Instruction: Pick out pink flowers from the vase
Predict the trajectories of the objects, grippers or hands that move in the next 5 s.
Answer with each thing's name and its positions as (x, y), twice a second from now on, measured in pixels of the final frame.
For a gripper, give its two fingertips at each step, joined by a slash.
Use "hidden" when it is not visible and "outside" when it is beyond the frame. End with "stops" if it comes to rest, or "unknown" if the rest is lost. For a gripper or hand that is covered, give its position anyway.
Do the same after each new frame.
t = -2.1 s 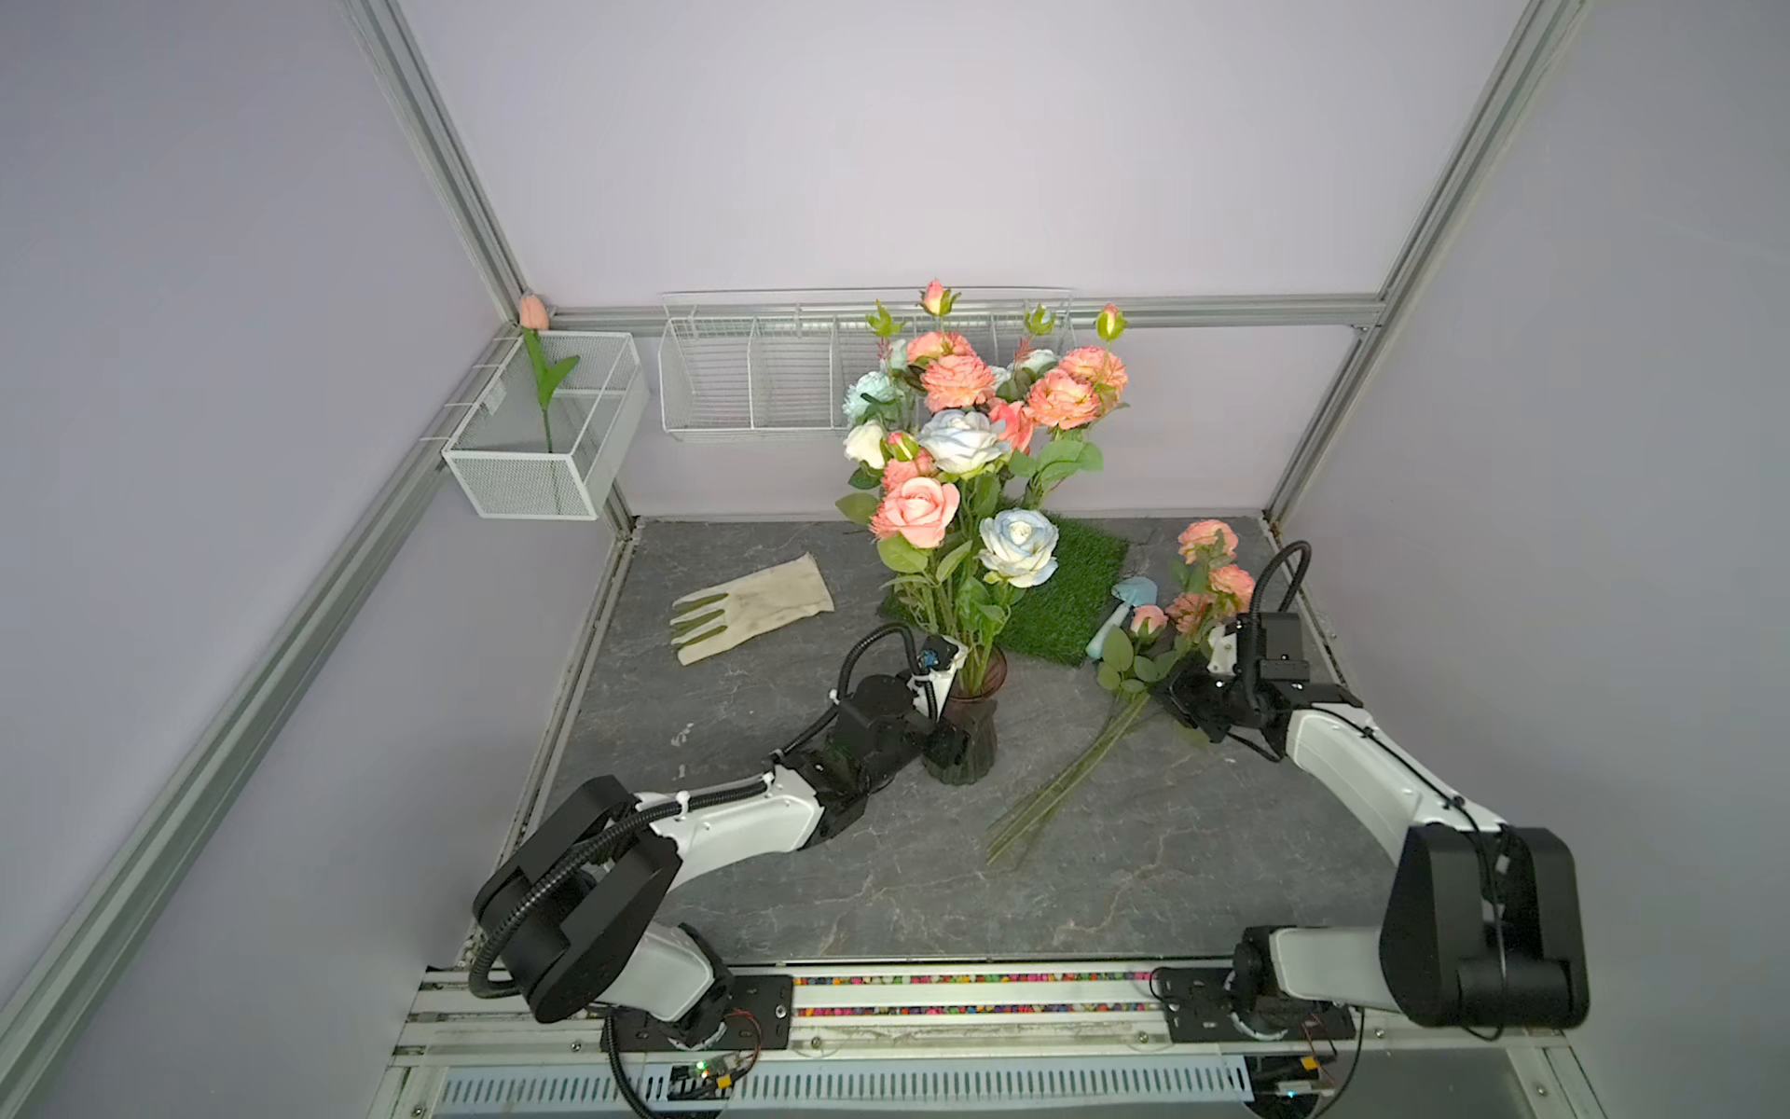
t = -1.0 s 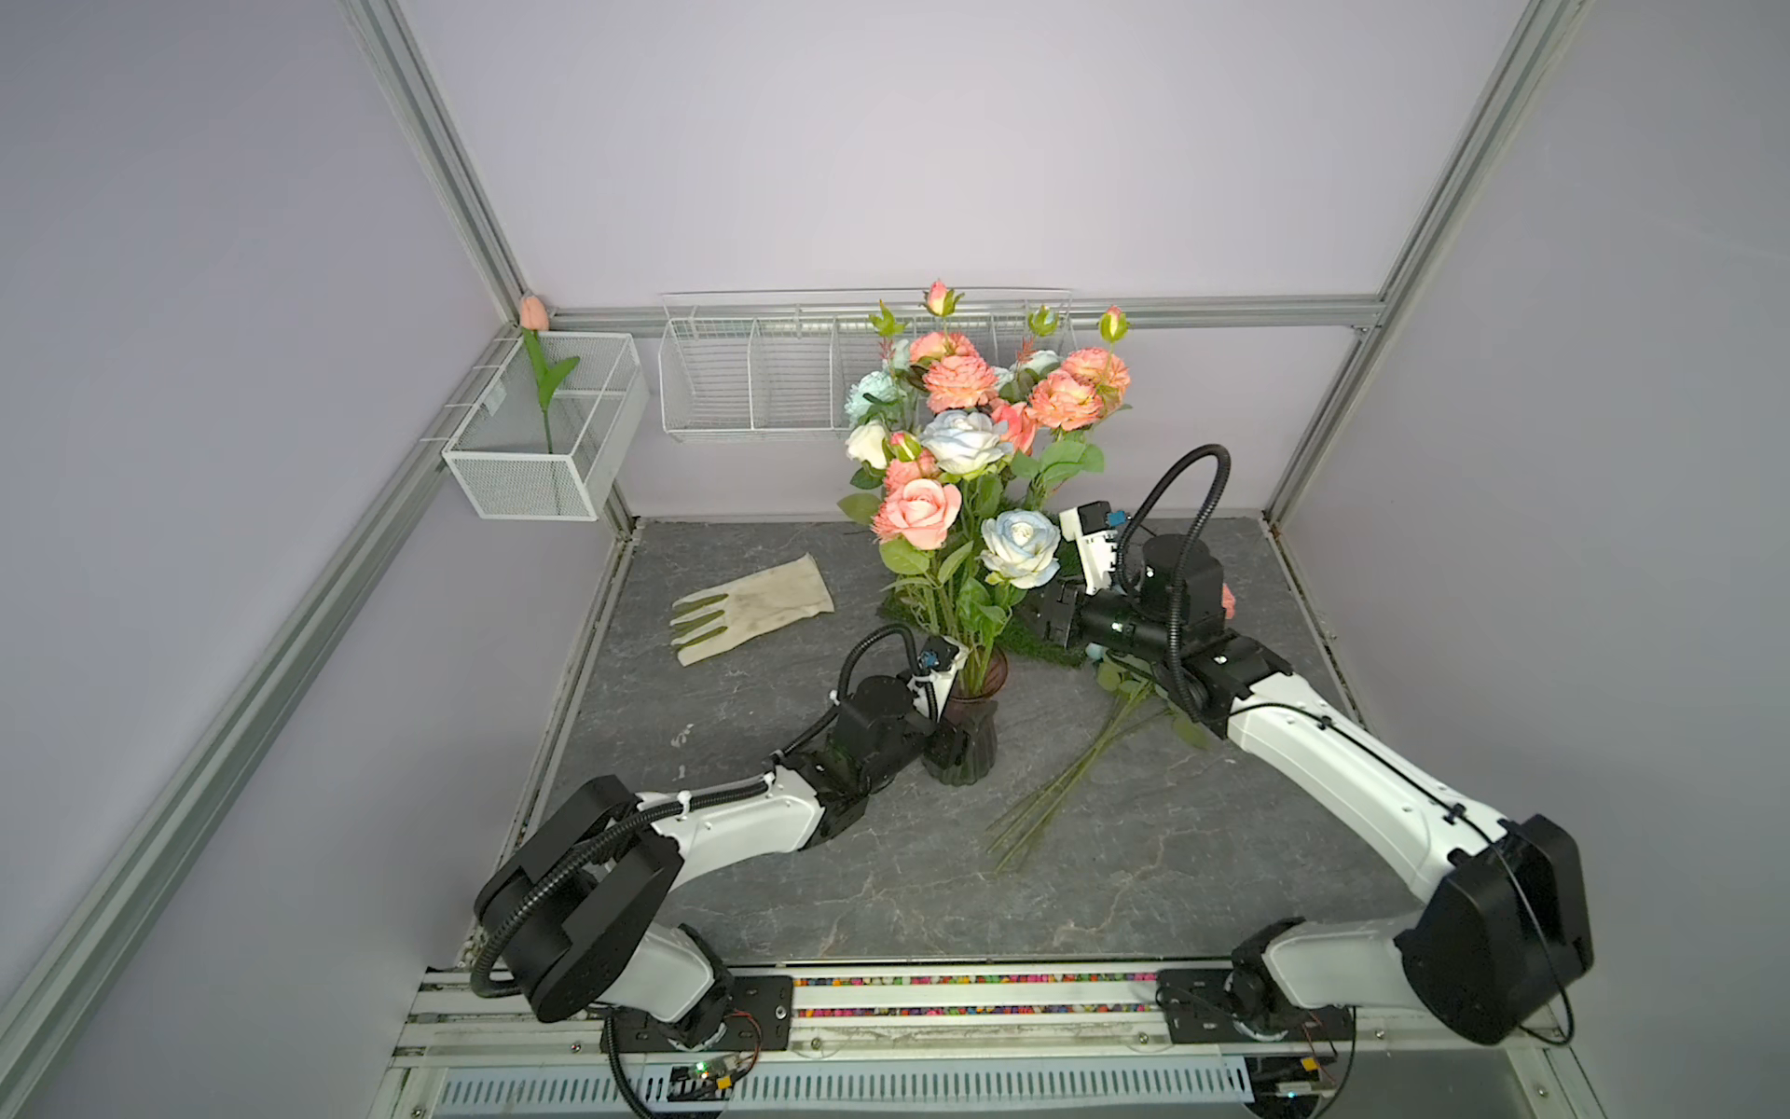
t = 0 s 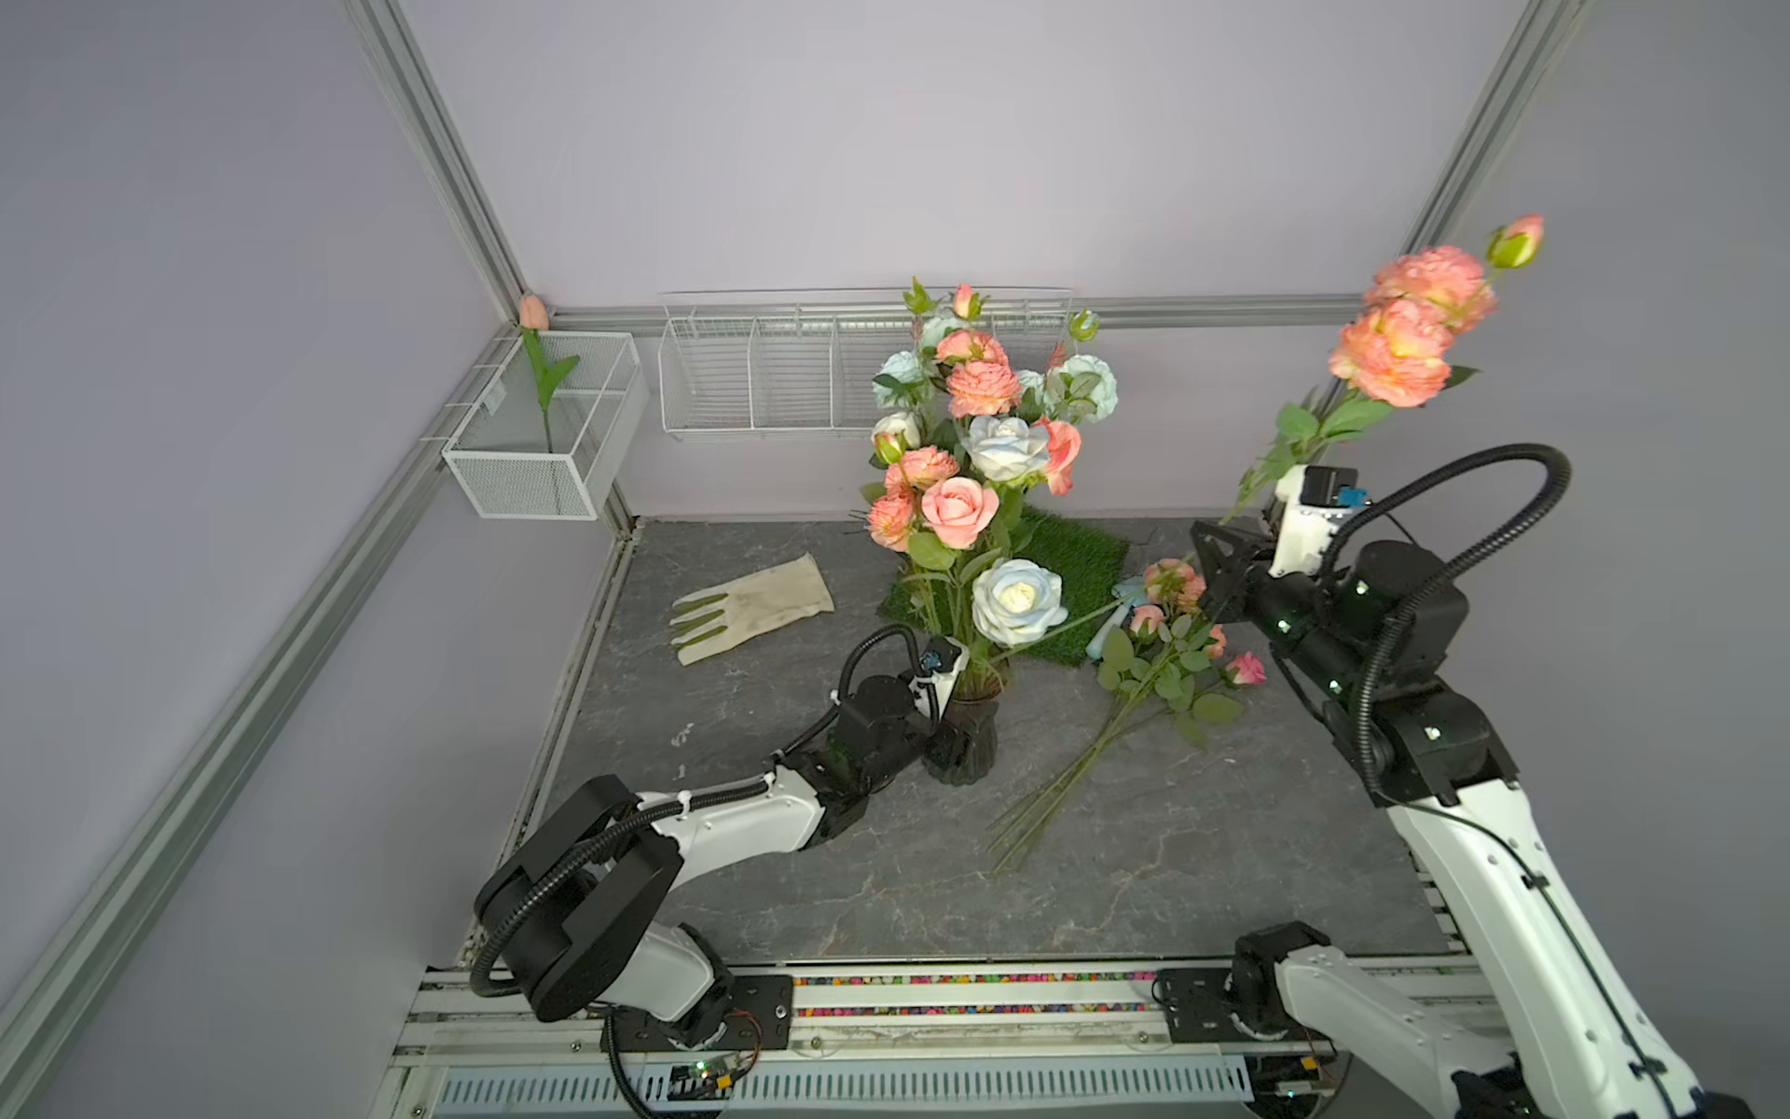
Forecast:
pink peony stem with bud: (1362, 389) (1435, 453) (1189, 655) (1190, 660) stops
light pink rose: (954, 554) (951, 629) (976, 660) (971, 660) (971, 664) (967, 652) (946, 585) (917, 540) stops
pale blue rose: (1010, 618) (971, 699) (1029, 694) (1022, 698) (1021, 702) (1019, 687) (1009, 615) (1003, 576) (1030, 604) (1035, 629) (1006, 647)
right gripper: (1200, 523)/(1191, 534) (1267, 568)/(1256, 585) (1150, 674)/(1144, 688) (1108, 641)/(1098, 669) (1067, 631)/(1057, 664) (1040, 693)/(1035, 719) (999, 632)/(993, 651) (1020, 589)/(1016, 608) (1058, 619)/(1050, 638) (1075, 643)/(1065, 664) (1018, 609)/(1008, 628)

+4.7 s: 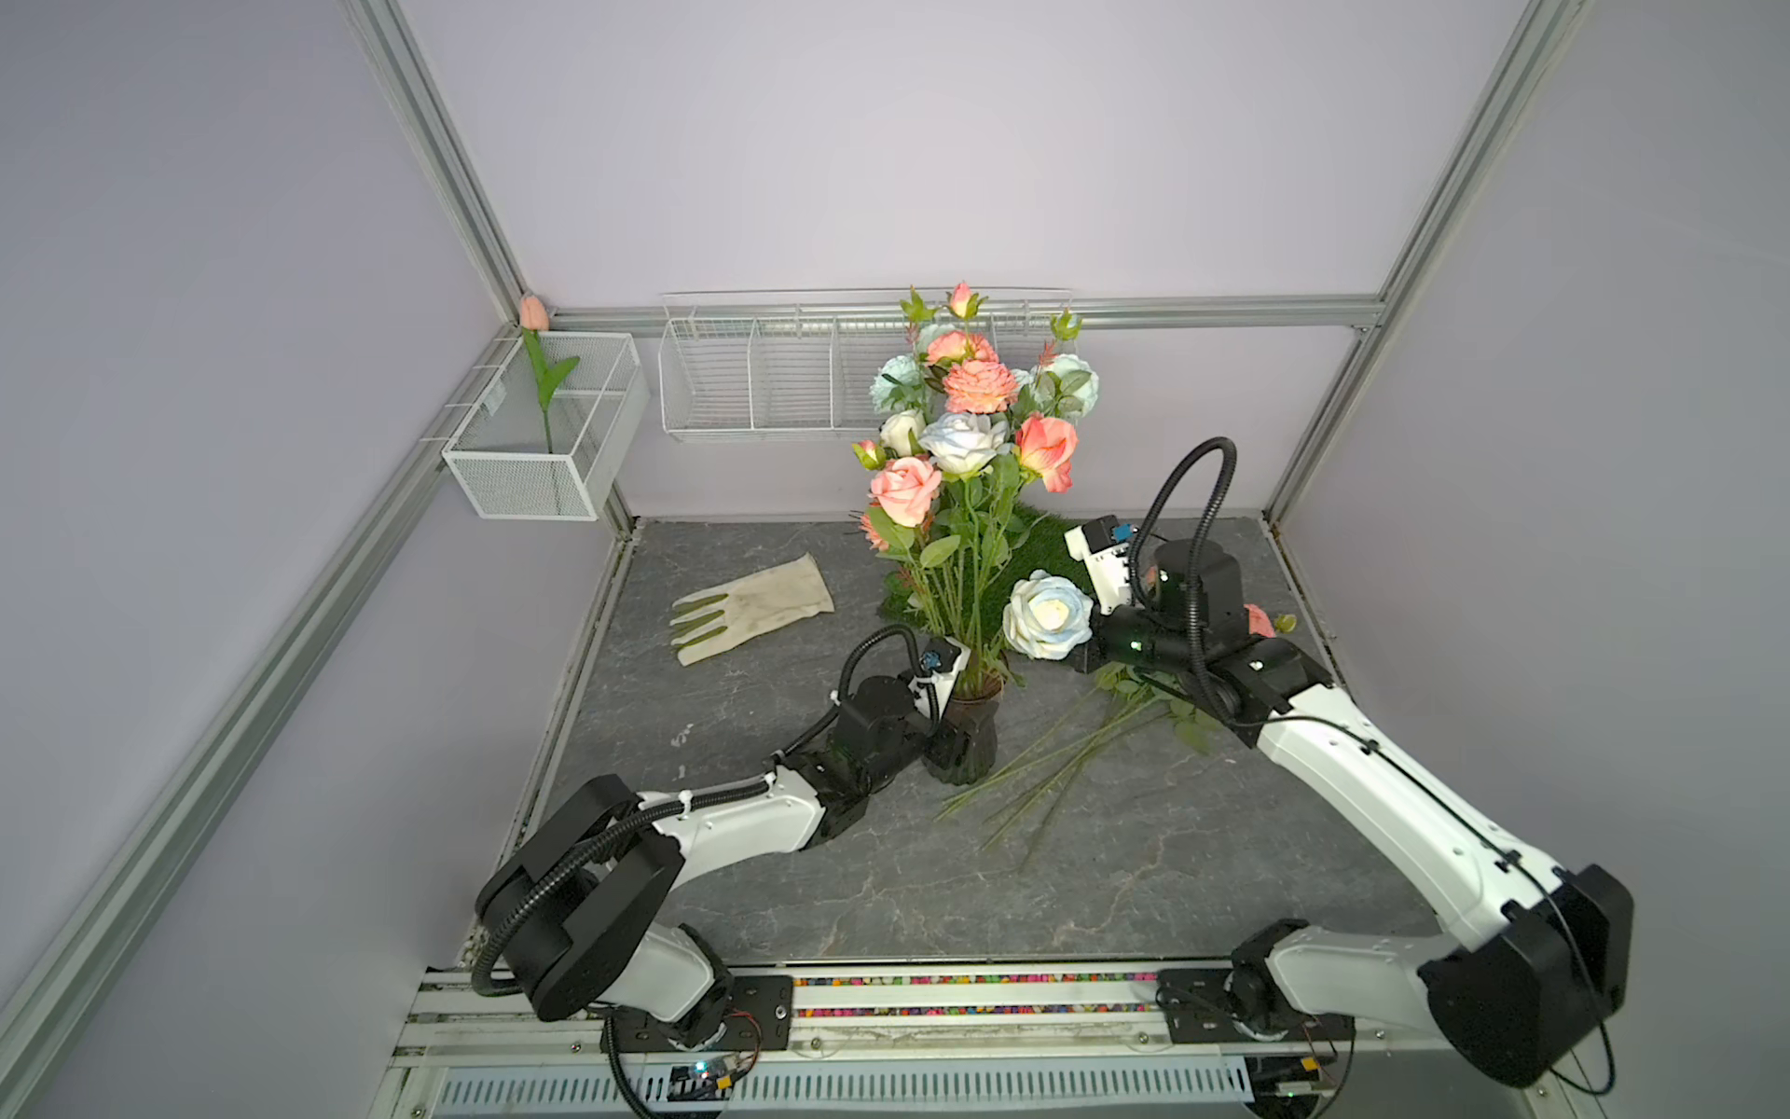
light pink rose: (917, 540) (917, 540) (917, 540) (1006, 479) (1339, 438) (1236, 590) (1172, 632) (1155, 646) stops
coral pink rose: (1021, 506) (1021, 506) (1021, 506) (1023, 504) (1024, 506) (1024, 506) (1026, 506) (1026, 506) (1033, 506) (1136, 493) (1355, 460)
pale blue rose: (1035, 629) (982, 663) (996, 655) (996, 669) (1032, 658) (1027, 662) (1026, 663) (1026, 663) (1030, 664) (1076, 680) (1064, 680)
right gripper: (1066, 629)/(1057, 652) (976, 590)/(965, 607) (931, 590)/(926, 604) (980, 562)/(975, 574) (1244, 501)/(1236, 512) (1195, 627)/(1187, 640) (1140, 633)/(1128, 651) (1058, 590)/(1047, 615) (991, 587)/(983, 608) (1060, 573)/(1054, 584) (1228, 519)/(1220, 530)

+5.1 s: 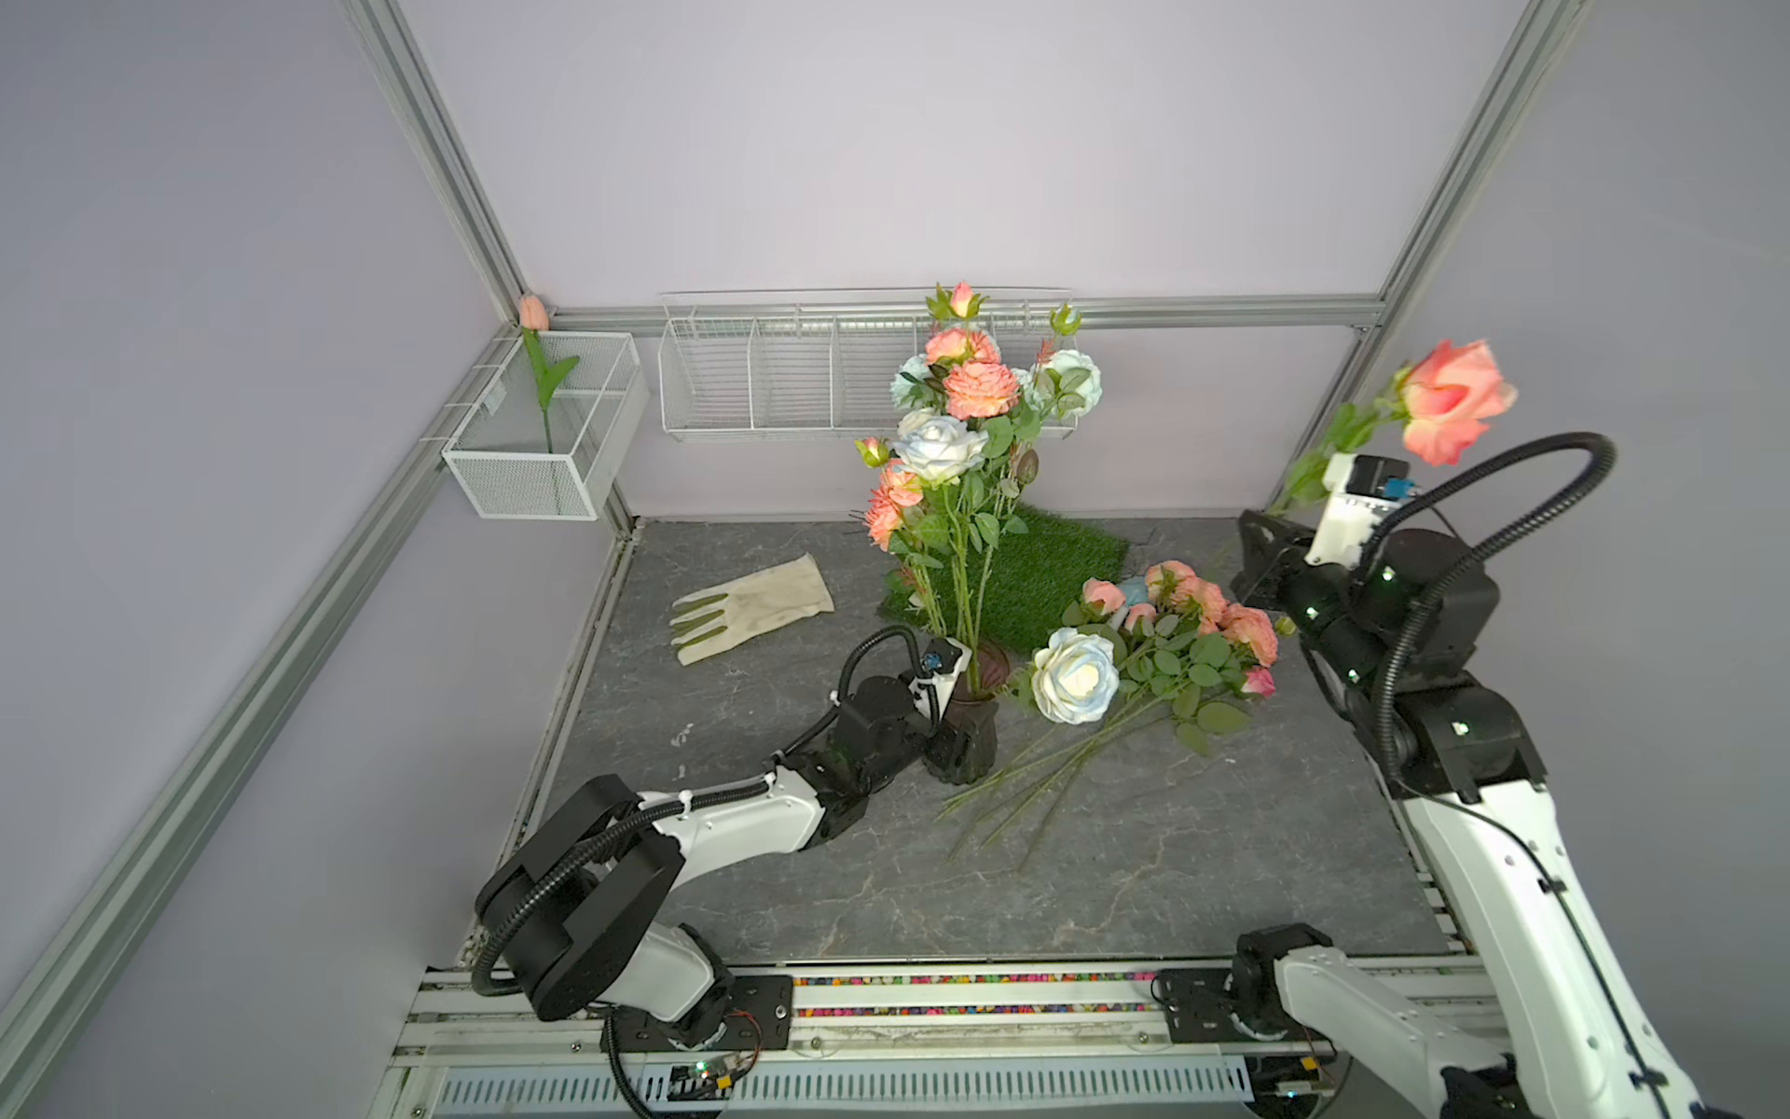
coral pink rose: (1384, 456) (1256, 571) (1172, 624) stops
pink peony stem with bud: (971, 445) (971, 445) (971, 445) (971, 445) (971, 445) (968, 445) (968, 445) (968, 445) (944, 445) (991, 440) (1096, 451)
peach-pink flower stem: (906, 540) (906, 540) (906, 540) (906, 540) (906, 540) (901, 540) (898, 543) (898, 543) (886, 550) (875, 567) (890, 548)
pale blue rose: (1063, 680) (1063, 680) (1063, 680) (1063, 680) (1046, 663) (954, 551) stops
right gripper: (1250, 512)/(1242, 523) (1189, 624)/(1180, 638) (1138, 632)/(1127, 657) (1075, 691)/(1067, 713) (1007, 705)/(998, 722) (957, 585)/(951, 596) (1012, 585)/(1010, 613) (1004, 573)/(1001, 599) (974, 583)/(971, 601) (986, 594)/(983, 608) (1014, 581)/(1009, 597)

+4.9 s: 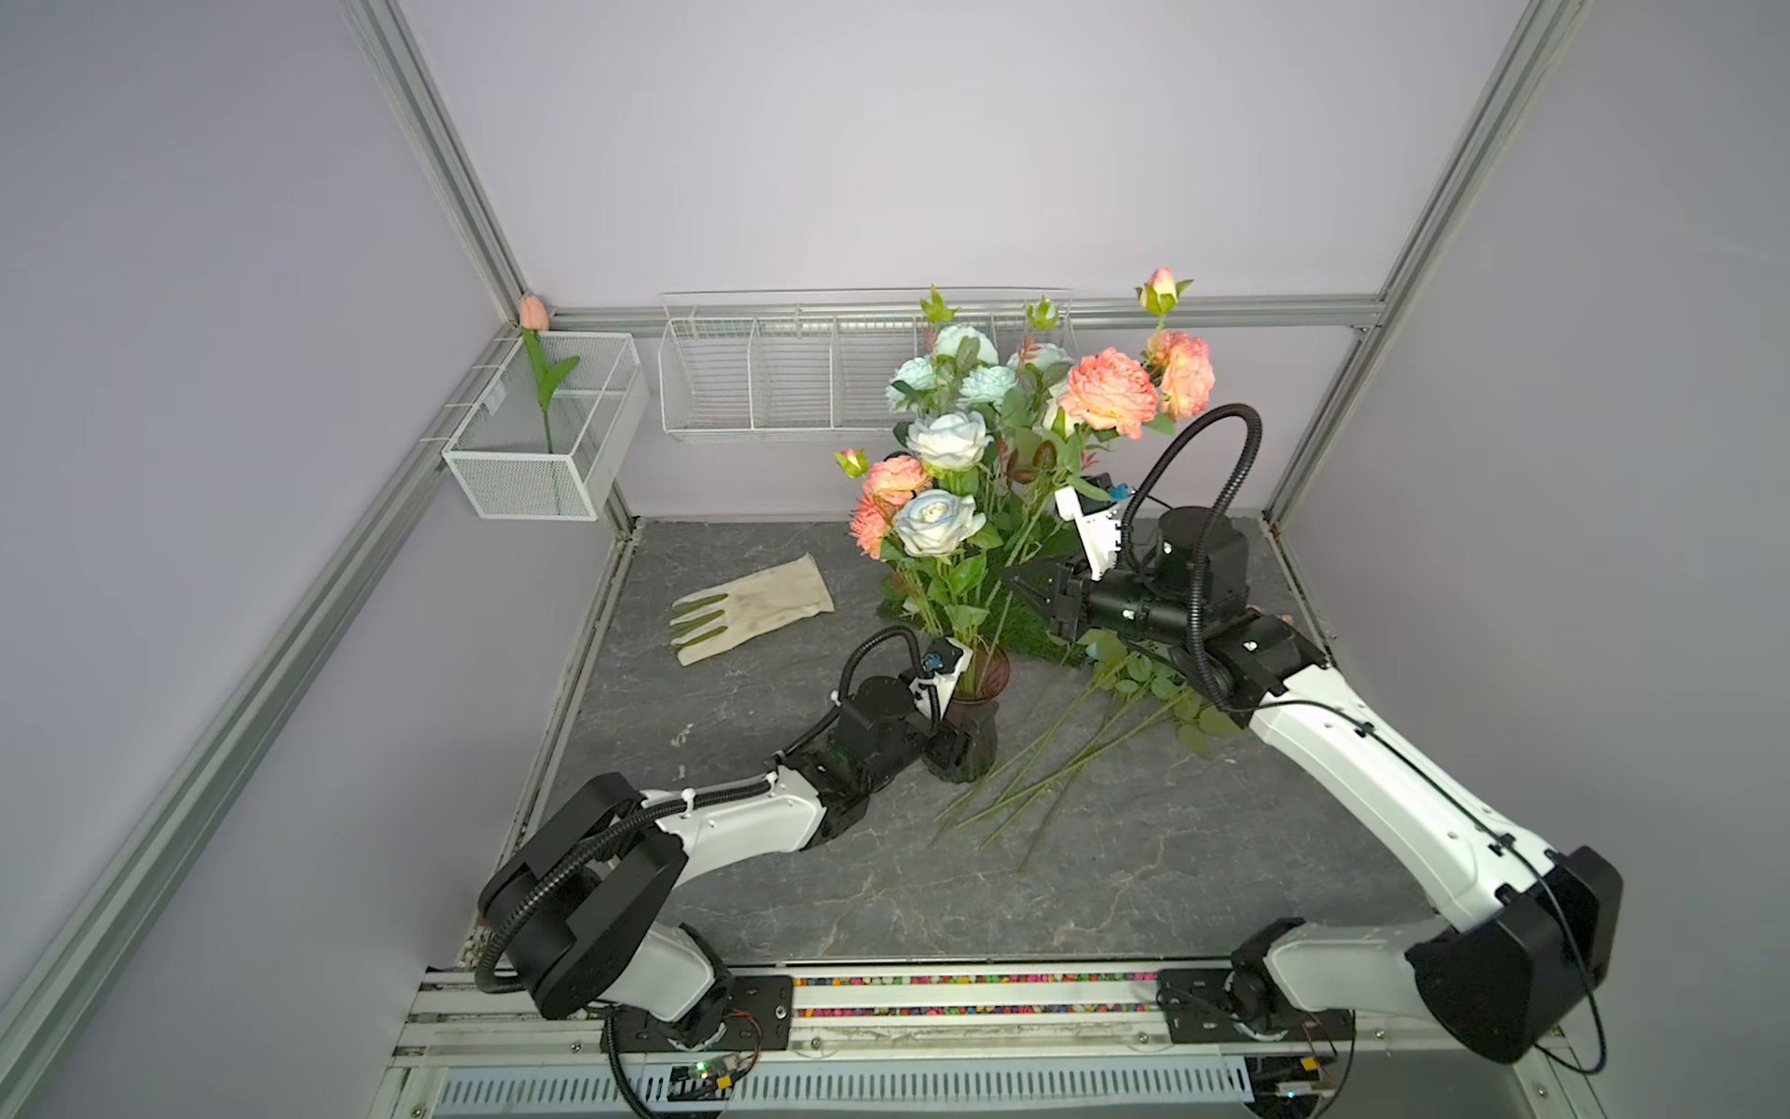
pink peony stem with bud: (1099, 445) (1085, 476) (1097, 490) (1105, 499) (1099, 489) (1092, 480) (1089, 479) (1068, 465) (1056, 457) (1063, 455) (1068, 448)
peach-pink flower stem: (895, 543) (870, 568) stops
right gripper: (1015, 573)/(1010, 587) (1007, 613)/(1004, 632) (1045, 591)/(1040, 608) (1053, 585)/(1048, 605) (1025, 606)/(1020, 628) (1009, 611)/(1003, 632) (1007, 598)/(1002, 618) (996, 582)/(990, 598) (993, 575)/(987, 589) (998, 569)/(993, 583) (1006, 563)/(1000, 577)

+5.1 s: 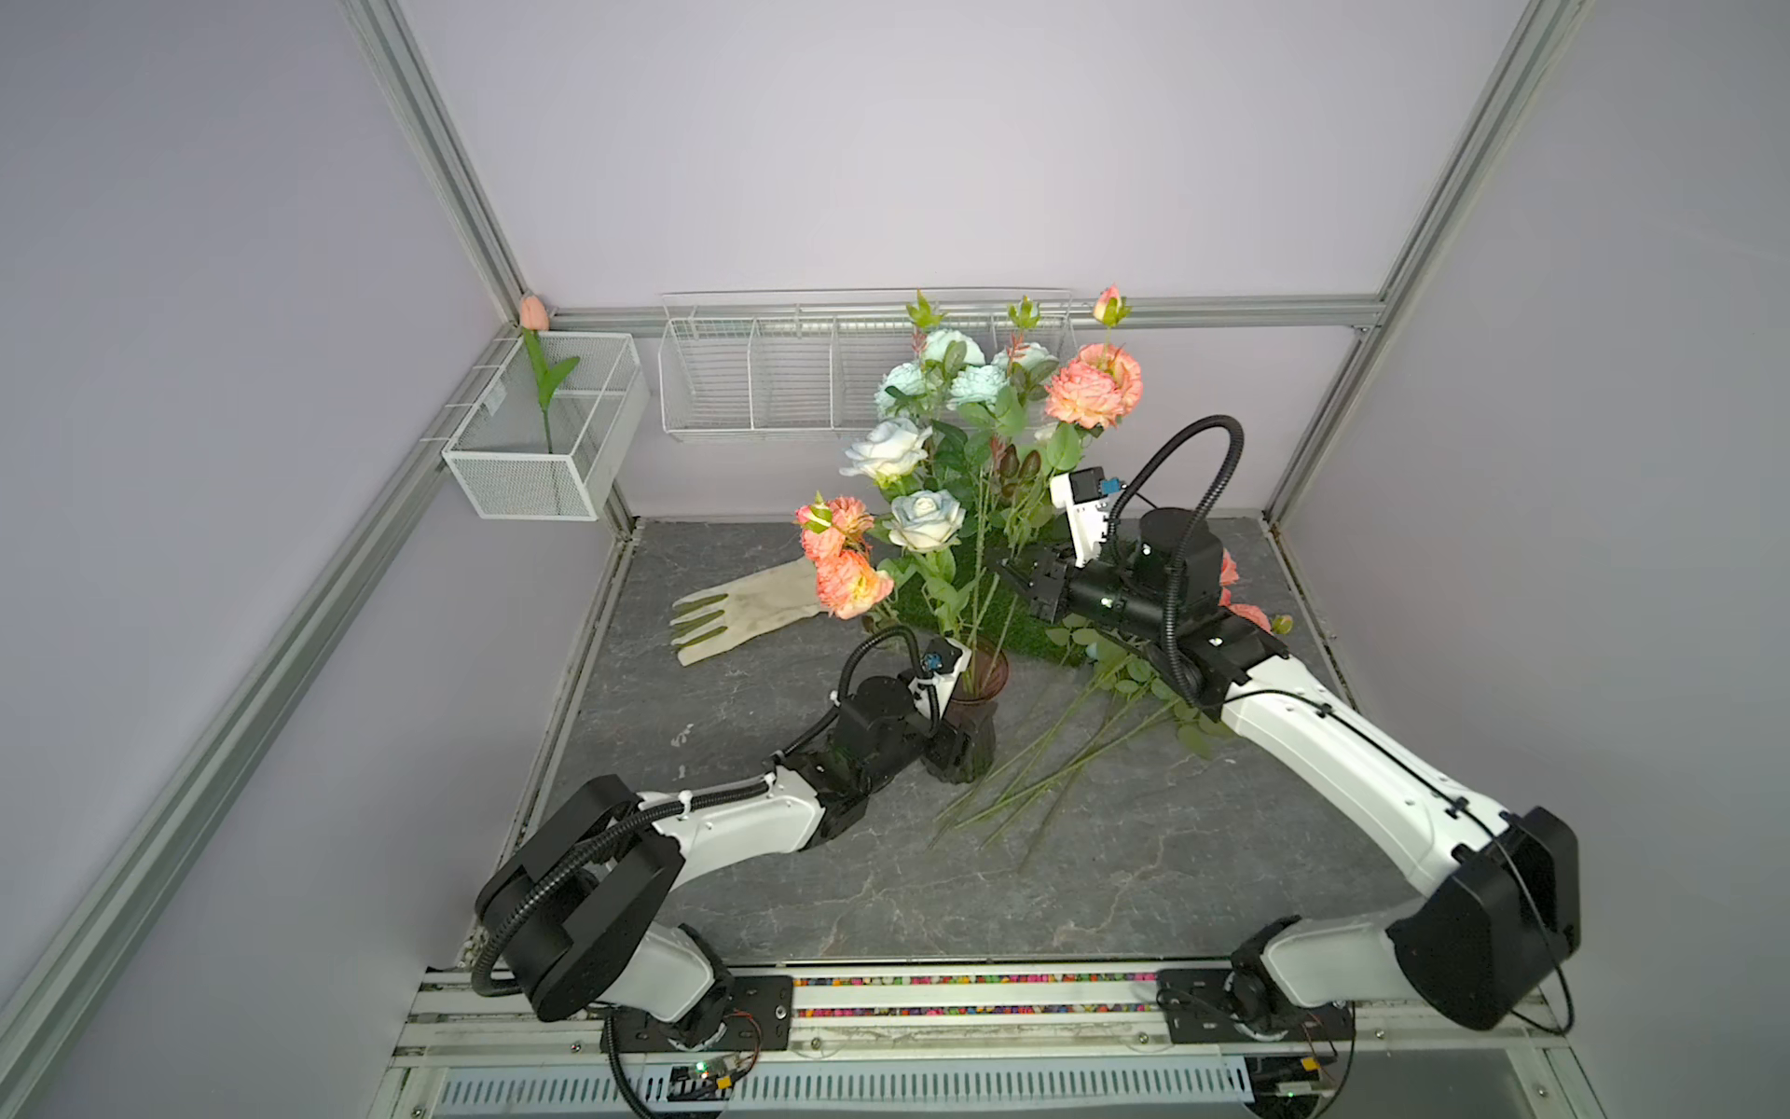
pink peony stem with bud: (1068, 448) (1260, 382) (1391, 425) (1186, 615) (1186, 625) stops
peach-pink flower stem: (864, 579) (872, 582) (866, 585) (864, 585) (864, 585) (864, 585) (864, 585) (864, 578) (867, 563) (914, 539) (1045, 482)
right gripper: (1007, 562)/(1001, 576) (1127, 513)/(1118, 524) (1230, 524)/(1221, 538) (1137, 639)/(1129, 654) (1090, 630)/(1084, 653) (1002, 617)/(994, 640) (948, 608)/(943, 632) (911, 608)/(910, 629) (904, 607)/(901, 622) (927, 591)/(921, 603) (1017, 530)/(1012, 541)

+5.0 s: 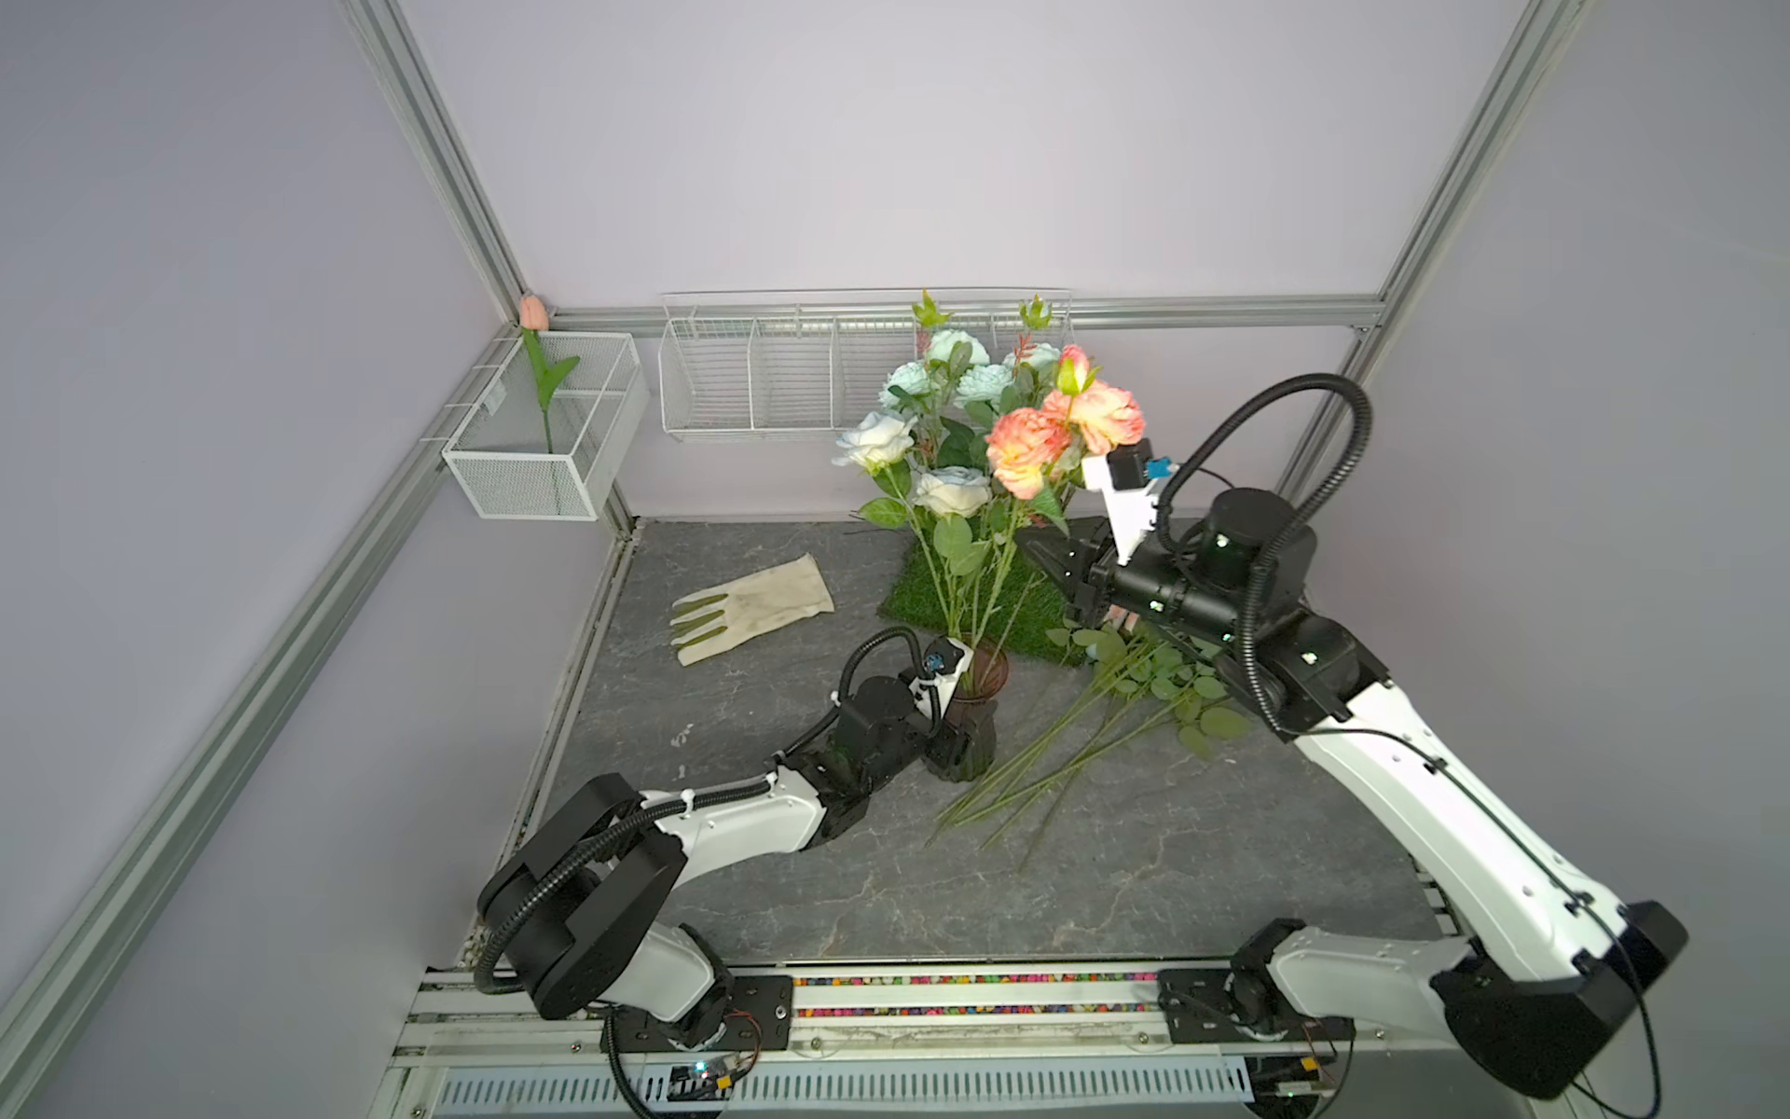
peach-pink flower stem: (1054, 478) (1088, 467) (1283, 466) (1192, 603) (1158, 625) (1132, 639) stops
pale blue rose: (957, 537) (959, 534) (959, 534) (959, 534) (959, 534) (961, 539) (949, 540) (929, 540) stops
left gripper: (937, 716)/(968, 750) (937, 716)/(968, 750) (937, 716)/(968, 750) (937, 716)/(968, 750) (937, 716)/(968, 750) (941, 720)/(974, 754) (936, 726)/(972, 760) (929, 732)/(968, 773) (924, 731)/(963, 770) (918, 740)/(957, 786) (837, 730)/(871, 759)
right gripper: (1024, 526)/(1018, 537) (1049, 515)/(1041, 526) (1216, 516)/(1208, 530) (1170, 615)/(1161, 629) (1178, 603)/(1161, 625) (1189, 605)/(1169, 635) (1187, 605)/(1170, 636) (1179, 602)/(1162, 633) (1177, 601)/(1161, 632) (1199, 604)/(1182, 635) (1234, 647)/(1213, 670)

